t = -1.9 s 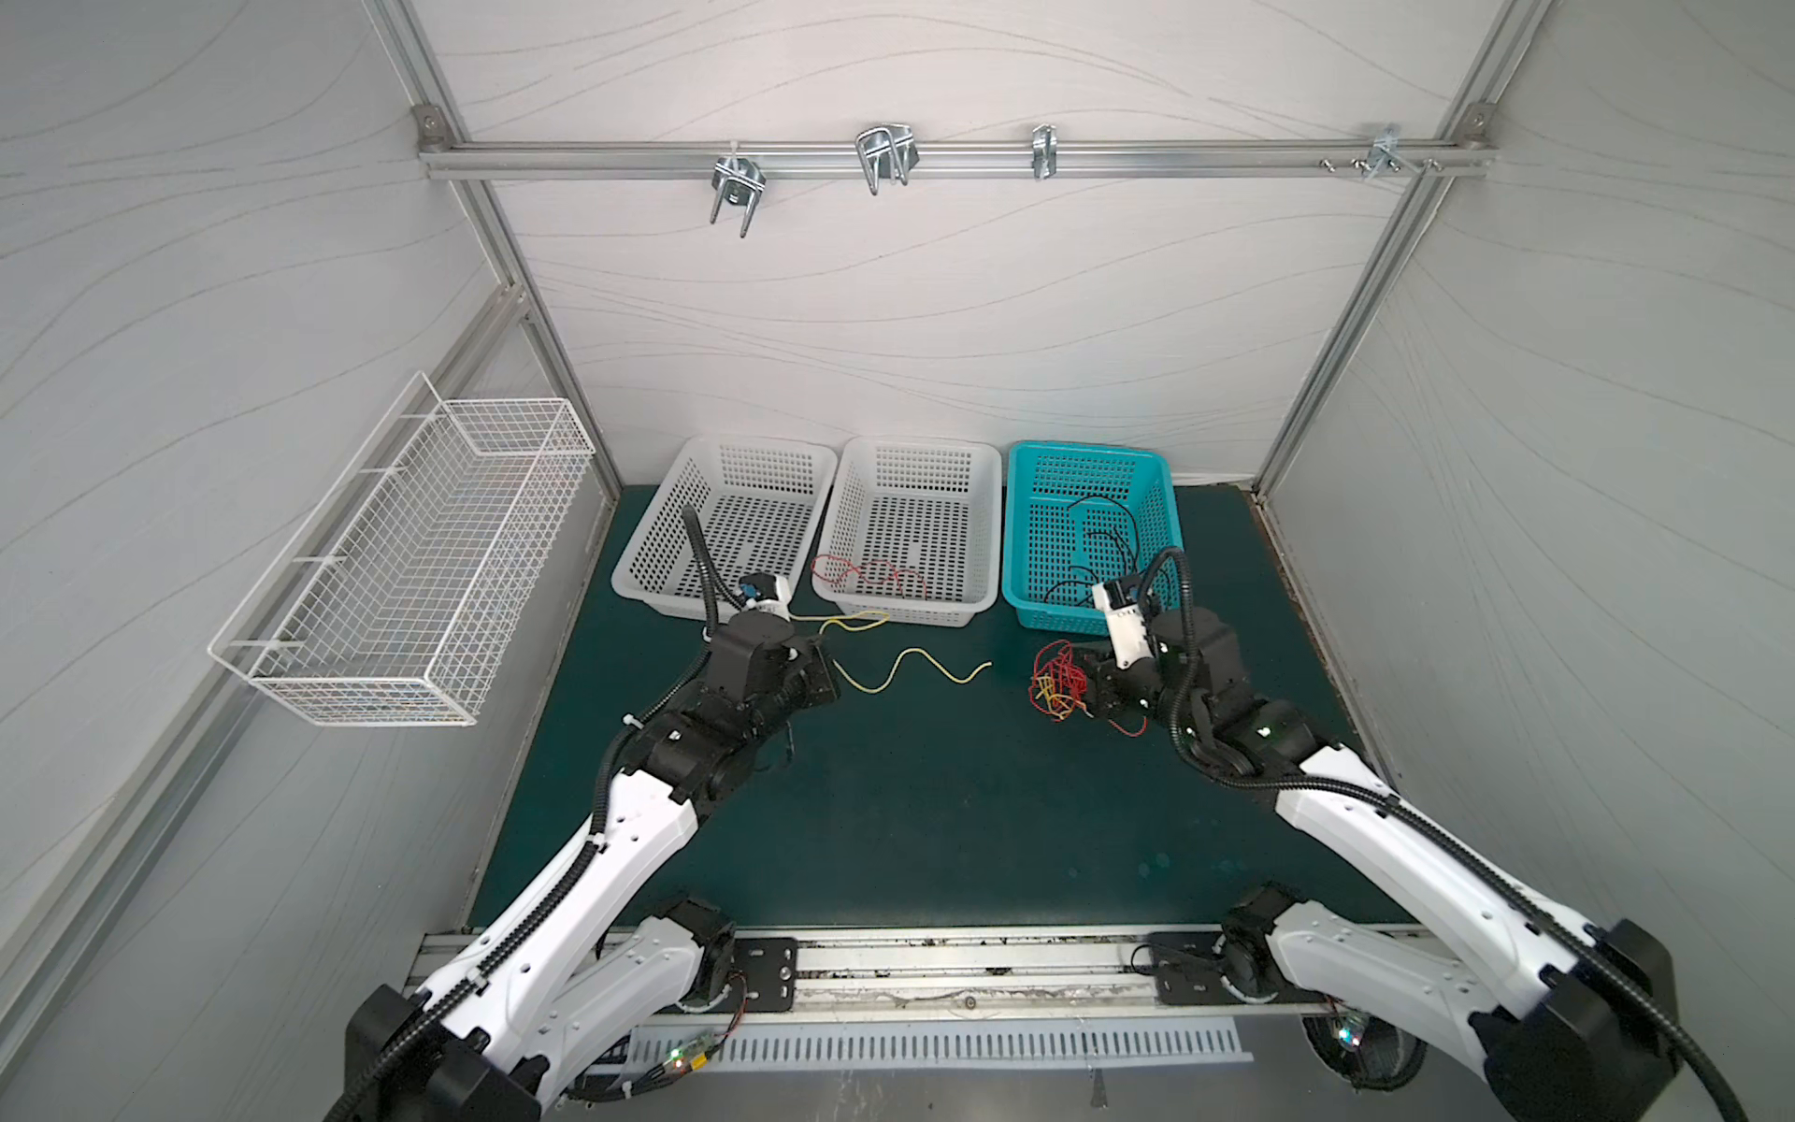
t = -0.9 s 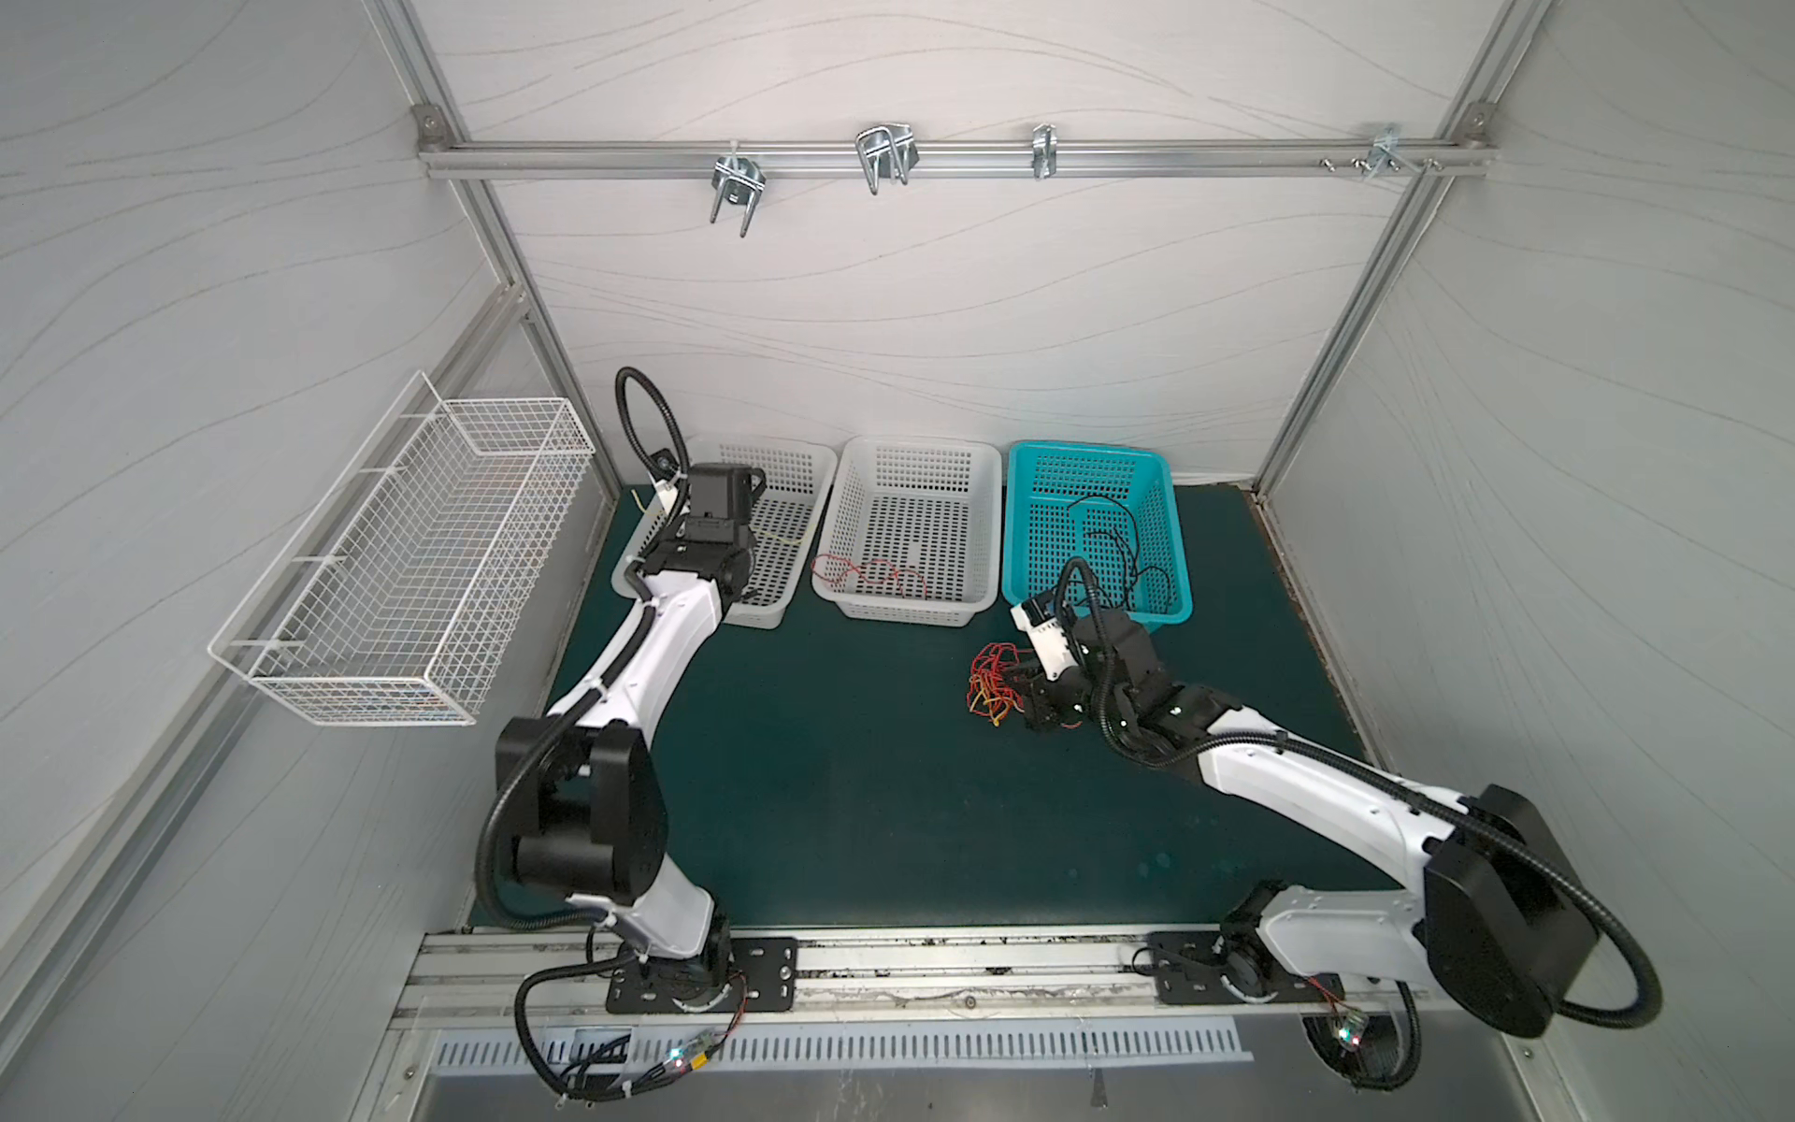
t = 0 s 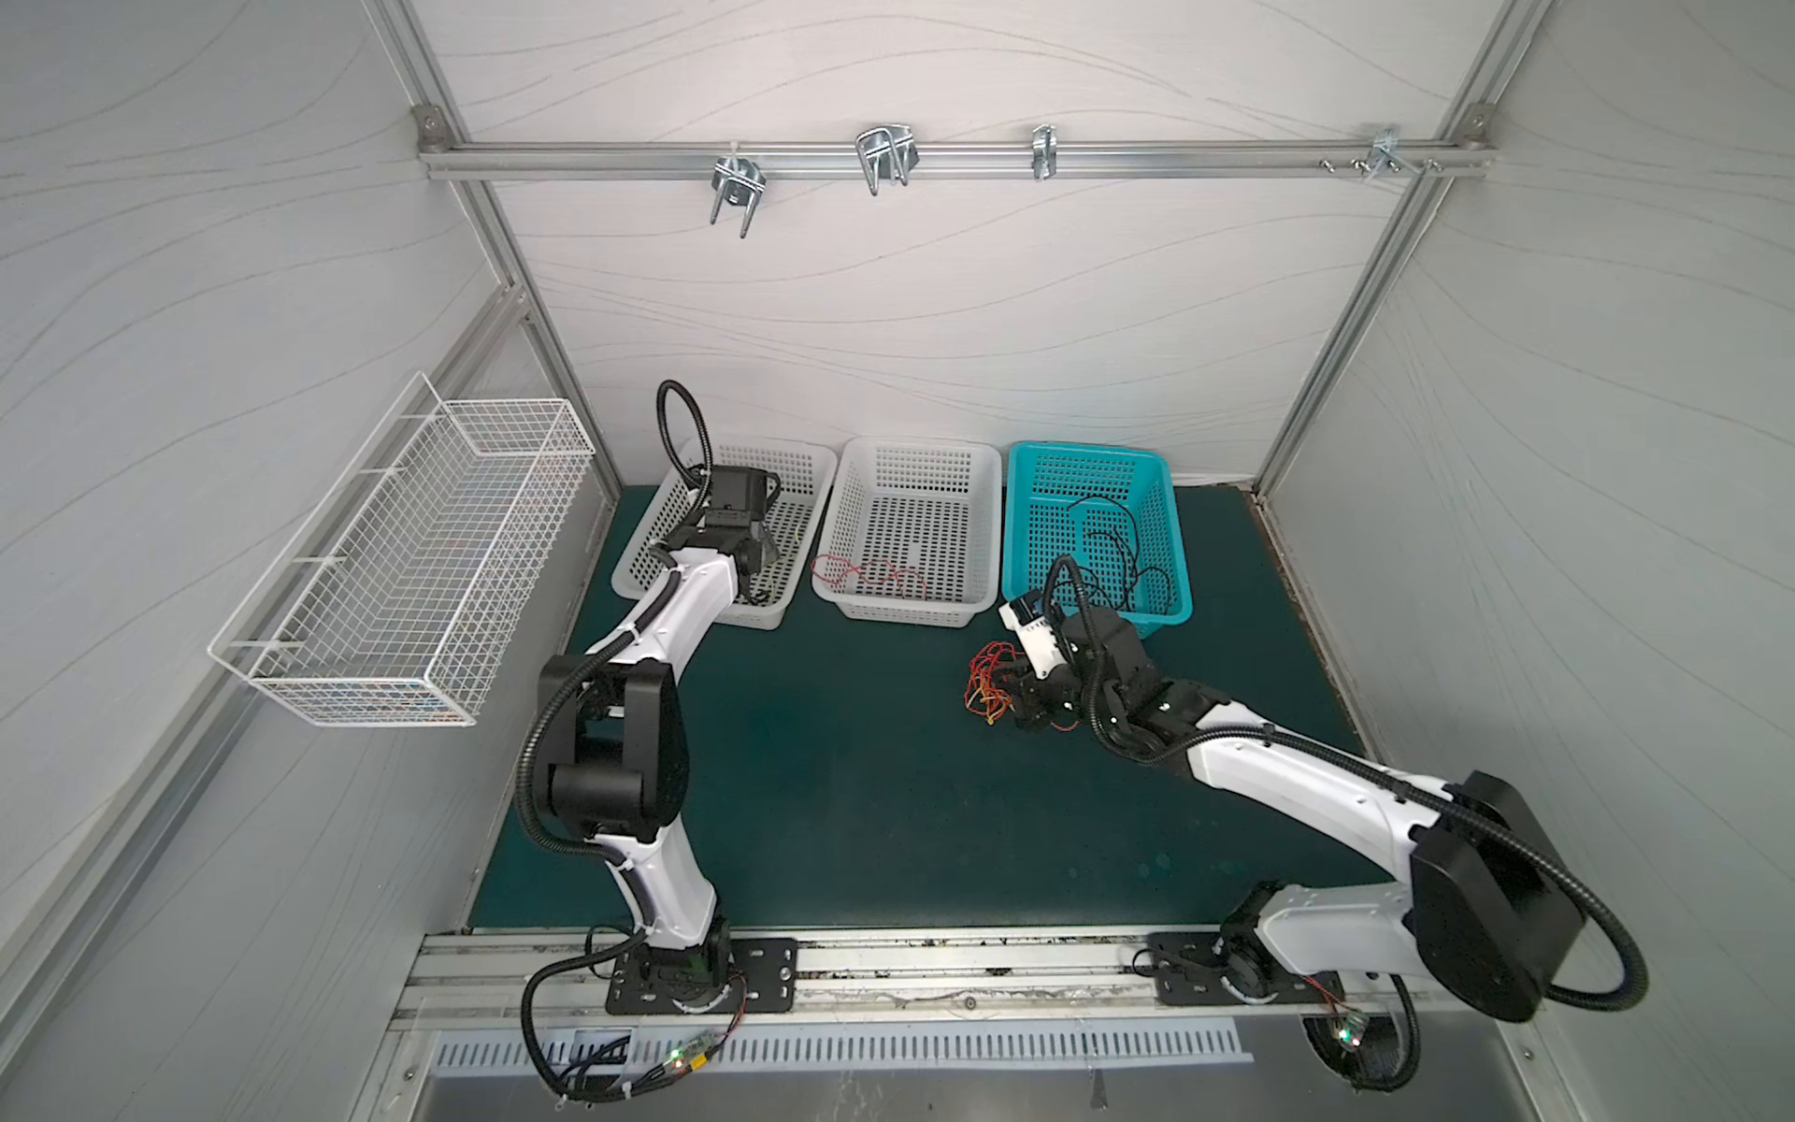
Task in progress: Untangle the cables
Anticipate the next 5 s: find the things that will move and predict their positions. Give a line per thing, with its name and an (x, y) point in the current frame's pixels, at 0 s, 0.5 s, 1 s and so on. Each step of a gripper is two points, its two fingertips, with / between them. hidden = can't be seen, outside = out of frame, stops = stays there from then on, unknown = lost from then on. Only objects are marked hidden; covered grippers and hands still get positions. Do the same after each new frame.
yellow cable: (987, 696) (997, 701) (999, 704) (994, 694) (985, 698) (975, 704) (970, 707) (968, 709) (955, 698) (842, 641) (769, 588)
left gripper: (746, 547)/(768, 547) (894, 614)/(895, 643) (943, 659)/(933, 700) (943, 672)/(934, 717) (943, 675)/(937, 715) (945, 678)/(940, 712) (946, 681)/(943, 709) (947, 689)/(944, 706) (925, 688)/(925, 699) (831, 660)/(837, 671) (763, 591)/(771, 597)
right gripper: (1001, 682)/(1001, 693) (1019, 672)/(1019, 683) (1006, 685)/(1009, 696) (1019, 685)/(1019, 696) (1013, 687)/(1014, 699) (1004, 691)/(1006, 702) (998, 693)/(1000, 704) (995, 693)/(997, 704) (999, 687)/(1002, 698) (1053, 680)/(1053, 691) (1041, 684)/(1041, 695)

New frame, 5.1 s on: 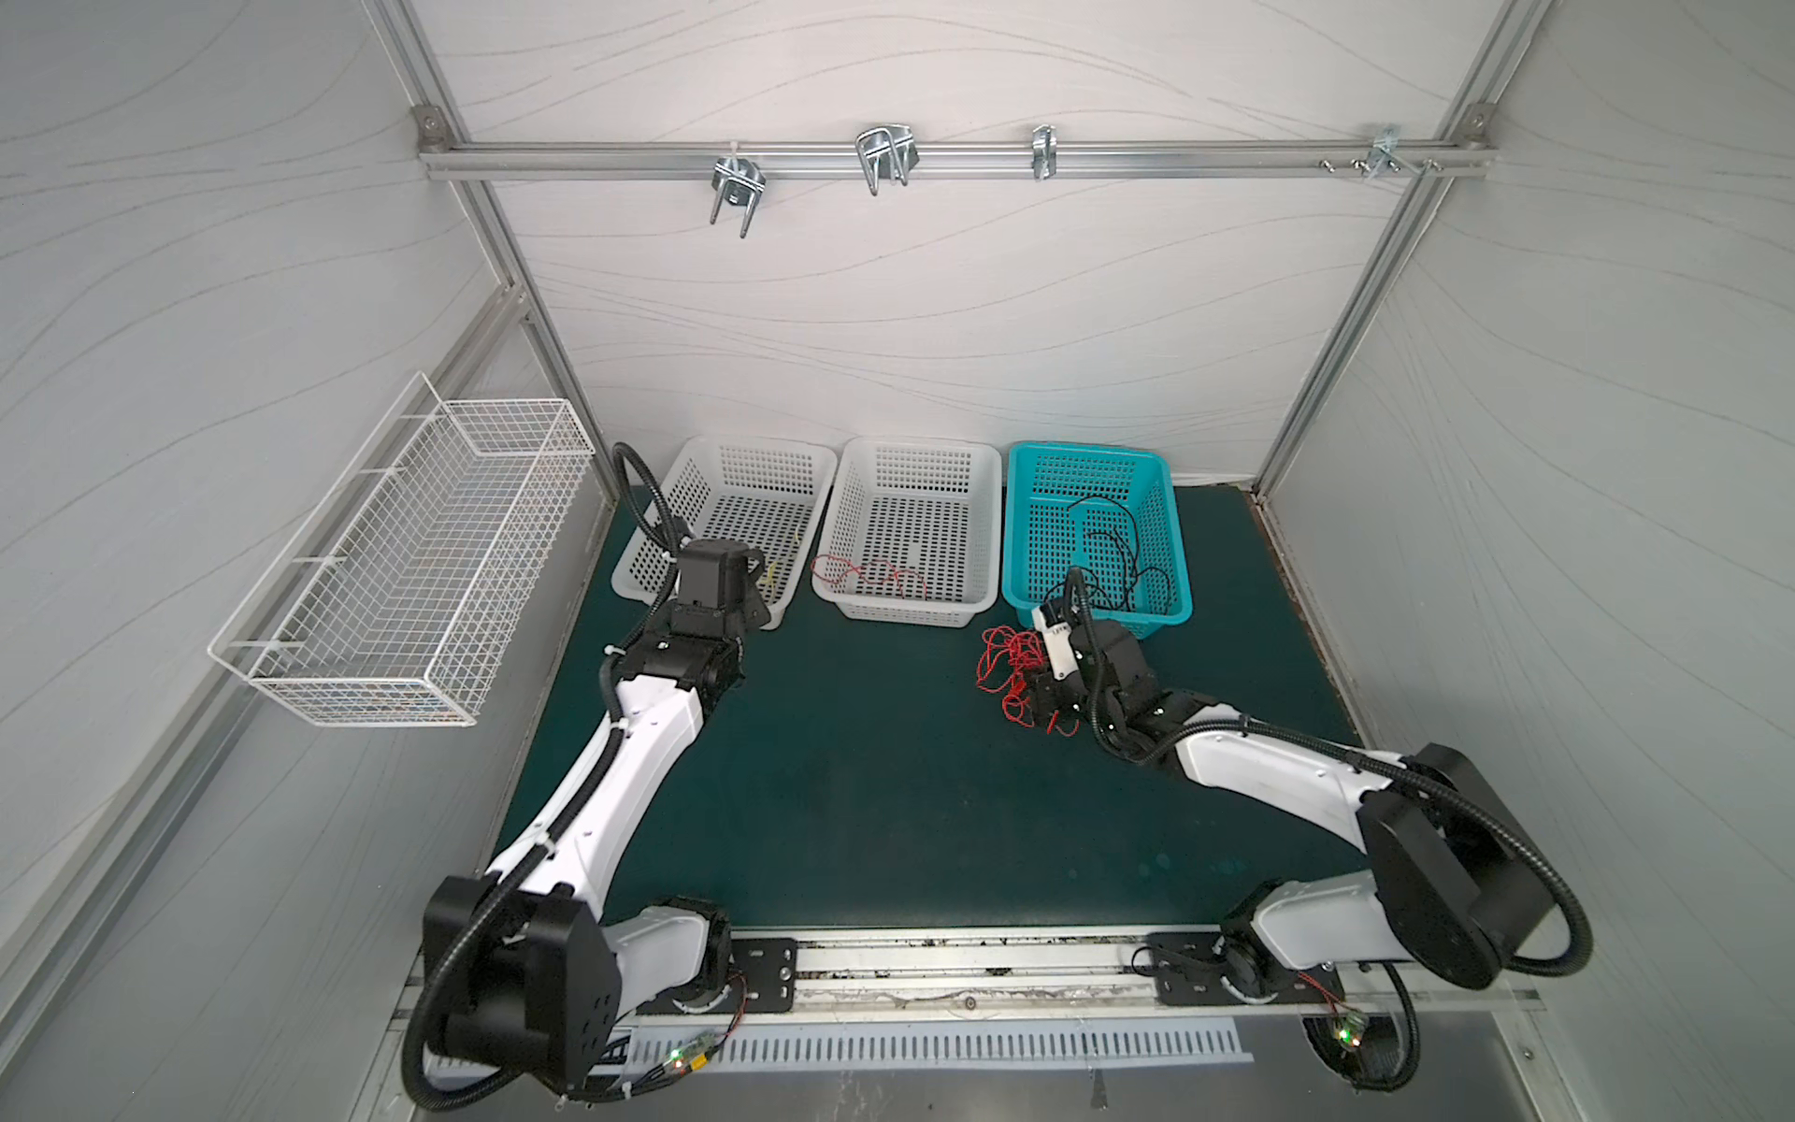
yellow cable: (760, 581) hidden hidden hidden (721, 586) stops
red cable: (1027, 690) (1015, 690) (1013, 688) (1003, 693) (984, 693) (977, 701) (976, 702) (969, 707) (965, 710) (963, 710) (992, 705)
red cable: (1010, 665) (999, 659) (996, 657) (984, 658) (964, 654) (955, 662) (954, 667) (955, 691) (956, 704) (955, 704) (926, 692)
red cable: (1013, 662) (1001, 656) (999, 654) (986, 655) (967, 649) (956, 656) (954, 661) (957, 686) (958, 698) (955, 698) (924, 689)
left gripper: (754, 581)/(763, 586) (738, 561)/(749, 567) (749, 552)/(762, 571) (801, 579)/(812, 610) (908, 651)/(908, 689) (937, 668)/(932, 701) (941, 672)/(937, 688) (933, 679)/(930, 690) (928, 680)/(926, 691) (925, 677)/(922, 688) (895, 671)/(895, 682)
right gripper: (1038, 684)/(1038, 696) (1027, 684)/(1027, 696) (1024, 682)/(1024, 693) (1012, 676)/(1012, 688) (992, 669)/(995, 681) (973, 678)/(976, 689) (970, 682)/(977, 705) (985, 658)/(999, 697) (974, 655)/(991, 696) (966, 668)/(974, 692) (1016, 673)/(1018, 684)

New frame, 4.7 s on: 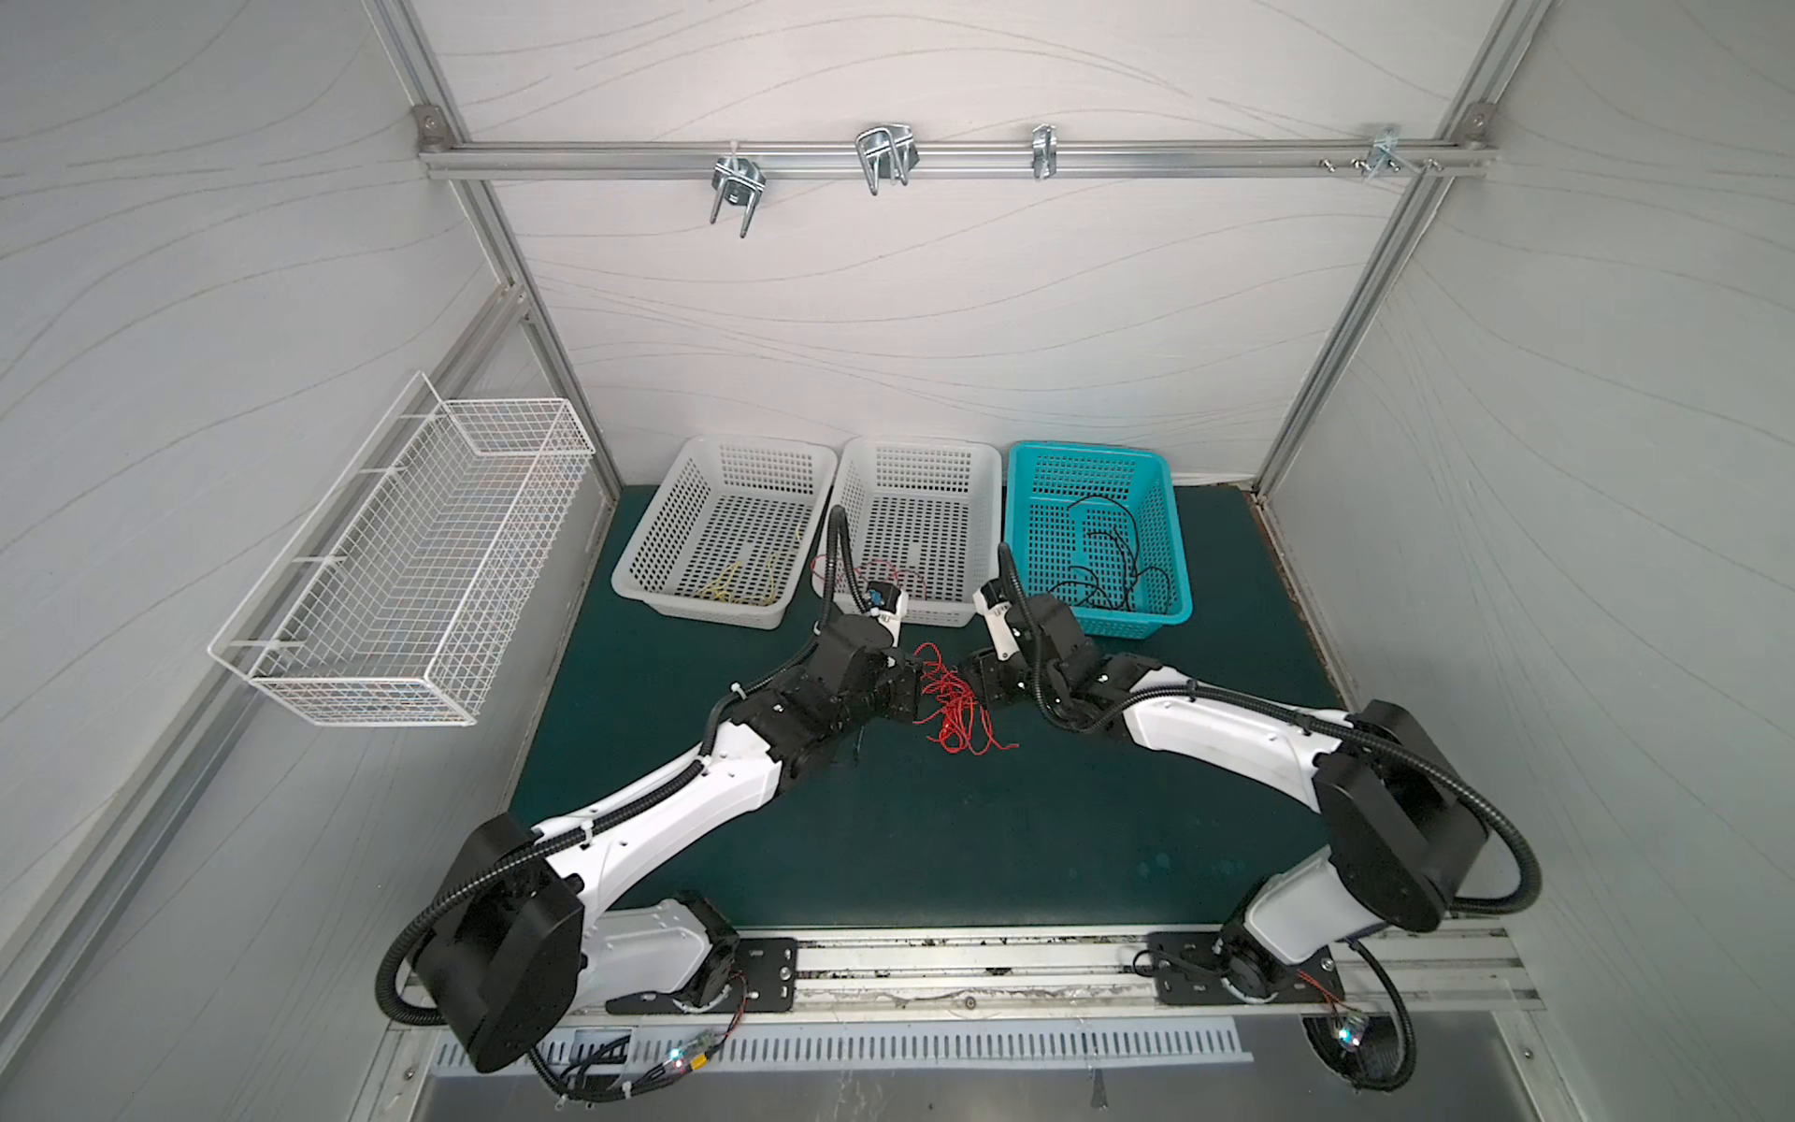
red cable: (962, 710) (1011, 703) (1079, 700) (1143, 705) (1070, 685) (969, 586) (949, 531) (952, 485) (943, 536) (947, 581) (941, 583)
red cable: (954, 704) (908, 685) (857, 679) (815, 692) (837, 700) (853, 705) (855, 712) (864, 715) (865, 715) (873, 711) (889, 706)
red cable: (954, 698) (904, 683) (849, 676) (802, 684) (829, 694) (845, 700) (847, 706) (858, 712) (859, 712) (867, 709) (883, 703)
left gripper: (923, 676)/(920, 687) (877, 667)/(878, 678) (828, 663)/(831, 674) (790, 669)/(793, 680) (813, 689)/(816, 701) (821, 700)/(824, 711) (819, 706)/(822, 718) (827, 707)/(830, 718) (829, 706)/(831, 717) (838, 699)/(838, 710) (851, 688)/(850, 700)
right gripper: (970, 673)/(973, 684) (1046, 673)/(1047, 684) (1126, 676)/(1126, 687) (1179, 677)/(1179, 688) (1090, 632)/(1091, 643) (982, 508)/(985, 520) (958, 442)/(961, 453) (963, 403)/(965, 414) (950, 458)/(955, 473) (947, 537)/(964, 571) (956, 585)/(973, 619)

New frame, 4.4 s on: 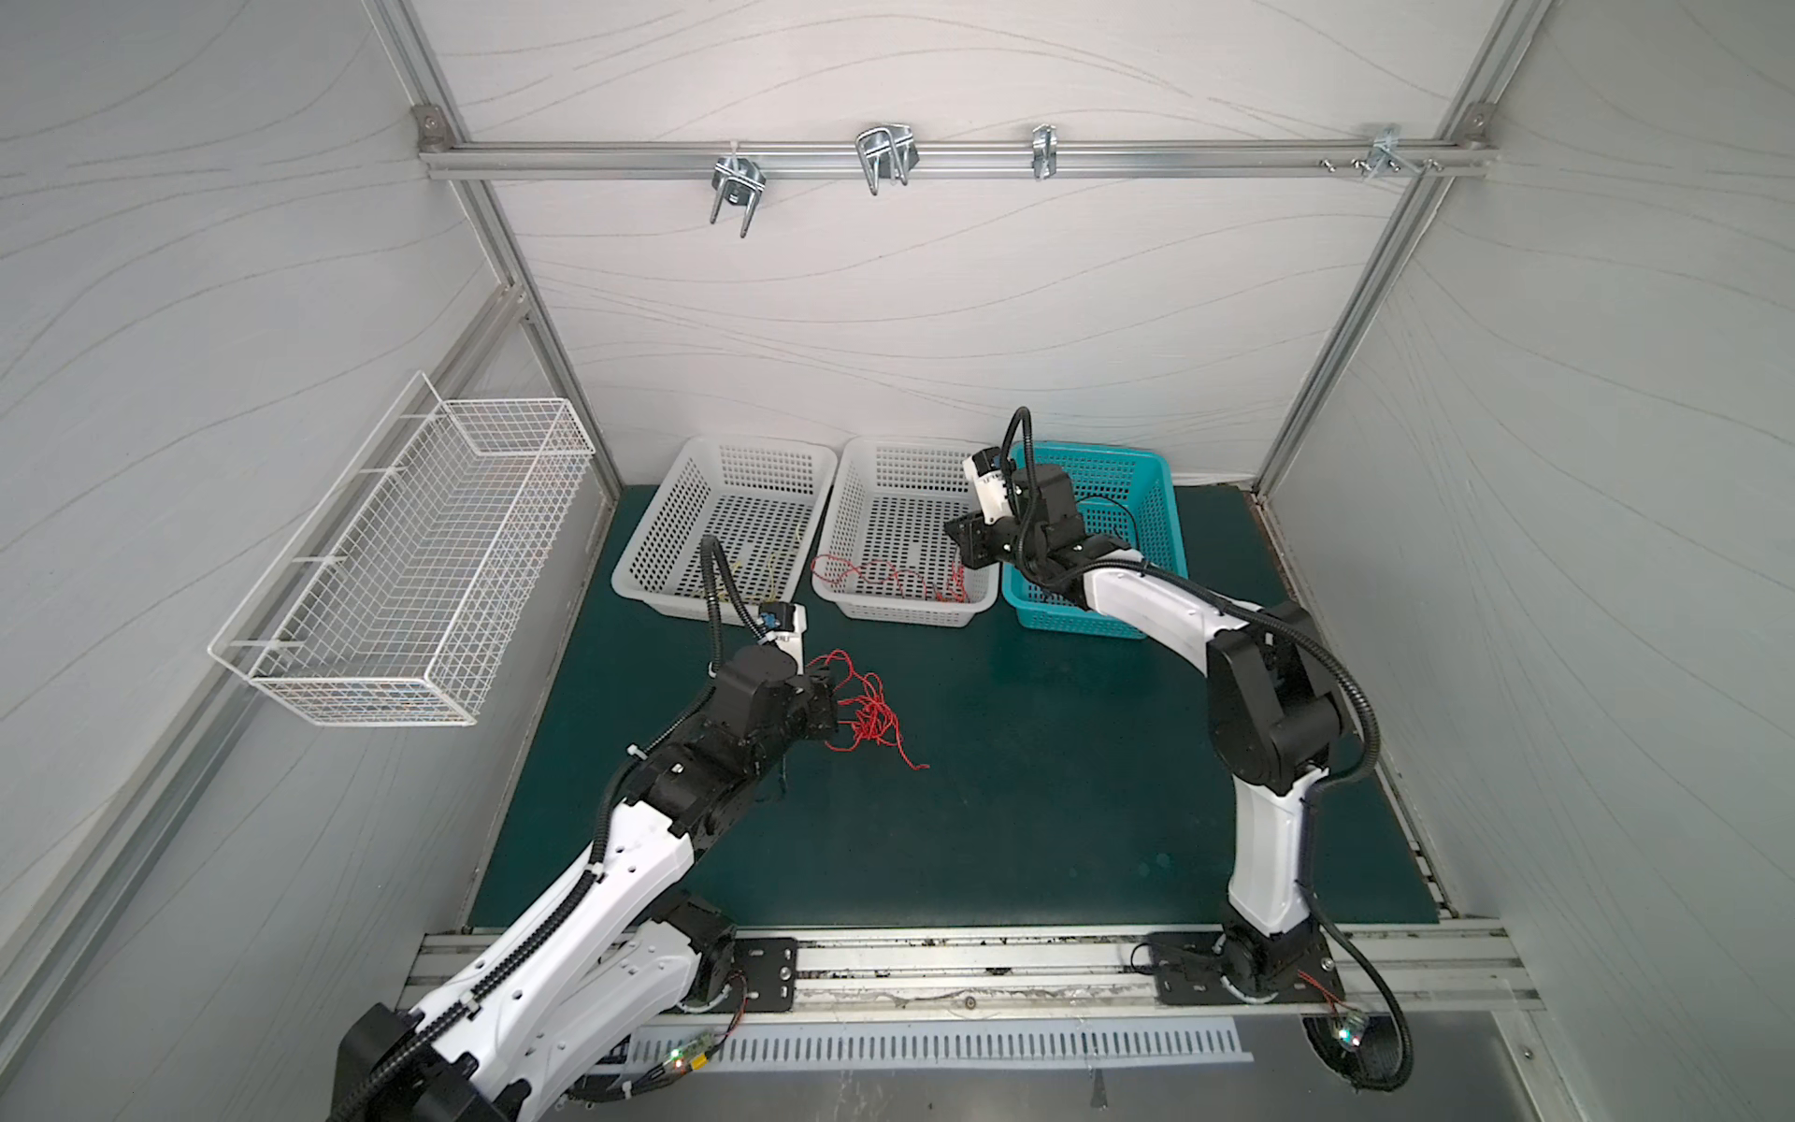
red cable: (869, 712) (885, 707) (901, 701) (917, 696) (903, 693) (889, 695) (892, 676) (897, 657) (892, 659) (868, 682) (829, 718)
red cable: (864, 710) (880, 704) (896, 698) (912, 693) (902, 691) (896, 695) (901, 674) (909, 655) (916, 660) (946, 673) (1026, 673)
left gripper: (836, 701)/(836, 712) (849, 690)/(848, 702) (862, 679)/(860, 692) (875, 668)/(872, 682) (884, 668)/(884, 679) (891, 665)/(891, 677) (890, 666)/(890, 678) (884, 667)/(884, 678) (866, 666)/(867, 677) (834, 672)/(837, 683) (795, 686)/(798, 697)
right gripper: (945, 527)/(962, 561) (955, 575)/(971, 610) (964, 623)/(981, 658) (973, 670)/(990, 707) (931, 691)/(953, 733) (903, 711)/(925, 747) (902, 695)/(918, 721) (912, 678)/(921, 695) (937, 678)/(940, 689) (979, 684)/(982, 695) (1040, 692)/(1043, 703)

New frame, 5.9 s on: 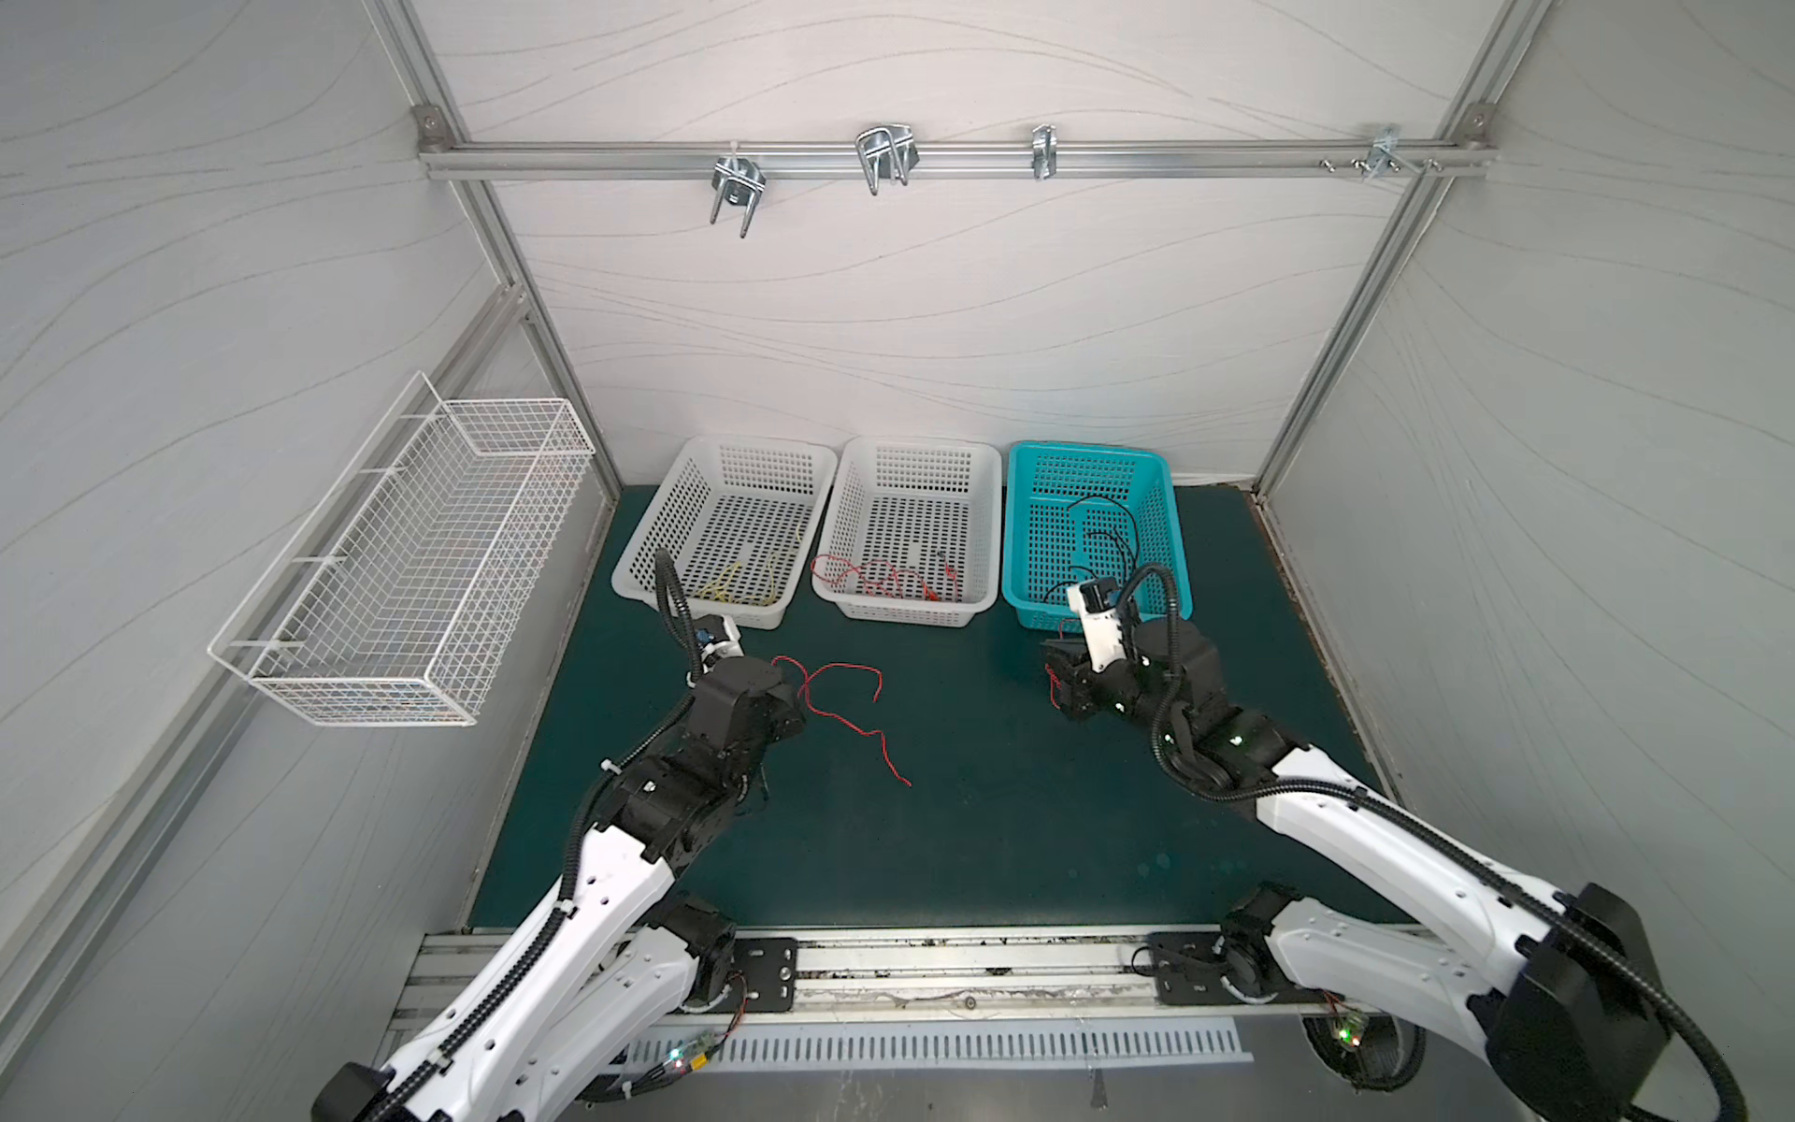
red cable: (844, 710) (886, 642) (914, 519) (912, 569) stops
red cable: (1060, 668) (1060, 665) (1063, 673) (1066, 673) (1066, 676) (1069, 679) (1069, 693) (1005, 644) (939, 580) (915, 567) (920, 581)
left gripper: (799, 693)/(802, 704) (825, 640)/(827, 651) (869, 505)/(872, 516) (885, 526)/(891, 535) (906, 516)/(906, 550) (906, 533)/(900, 575) (897, 567)/(889, 611) (877, 615)/(870, 660) (855, 654)/(849, 702) (819, 679)/(820, 727) (800, 681)/(807, 730)
right gripper: (1046, 656)/(1057, 701) (1046, 668)/(1057, 712) (1083, 693)/(1085, 732) (1093, 693)/(1096, 732) (1077, 645)/(1083, 679) (1057, 642)/(1063, 670) (1060, 654)/(1063, 665) (1008, 614)/(1010, 625) (940, 556)/(943, 567) (904, 540)/(913, 555) (921, 569)/(941, 599)

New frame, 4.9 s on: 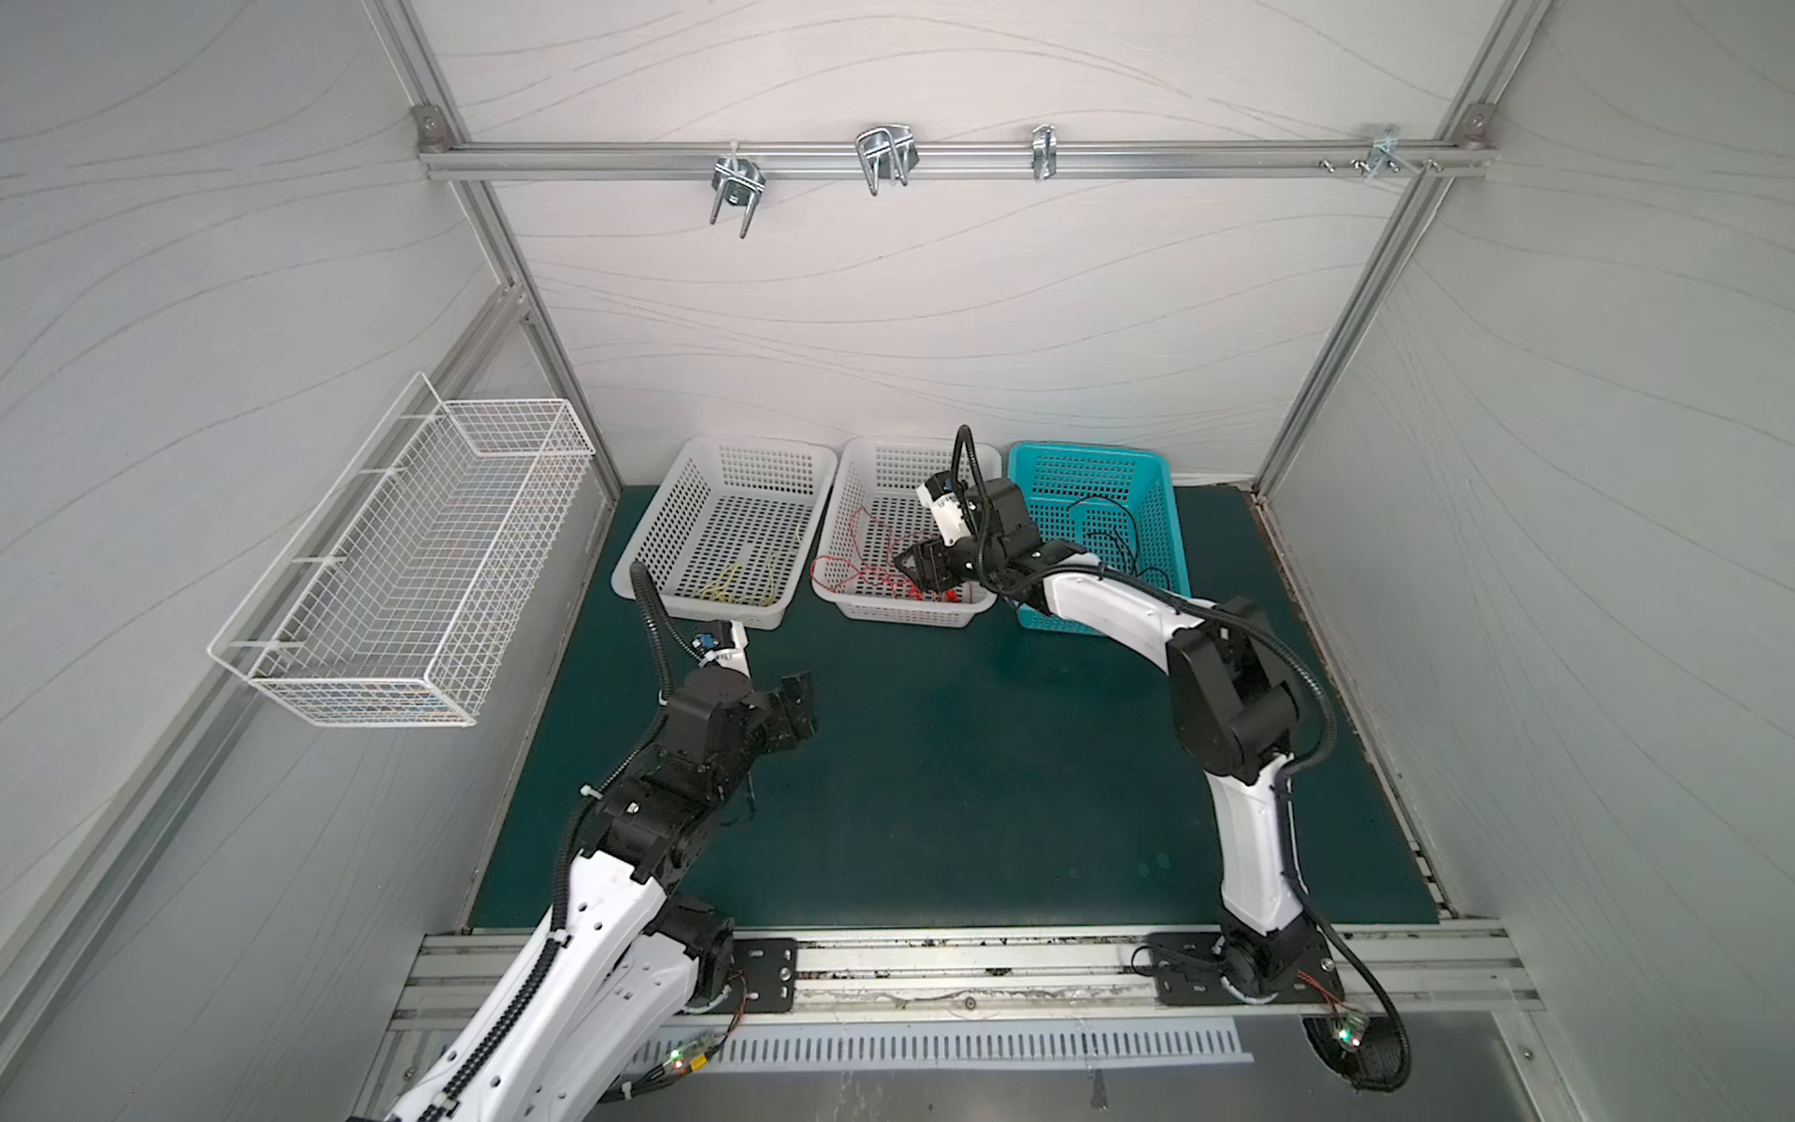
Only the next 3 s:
left gripper: (808, 679)/(813, 729) (770, 689)/(781, 733) (761, 686)/(775, 726) (762, 672)/(776, 711) (761, 659)/(773, 698) (762, 648)/(772, 688) (763, 642)/(771, 682)
right gripper: (895, 558)/(917, 586) (1027, 612)/(1039, 648) (1110, 669)/(1115, 710) (1134, 673)/(1136, 713) (1133, 654)/(1136, 692) (1128, 645)/(1131, 682) (1125, 640)/(1127, 676)

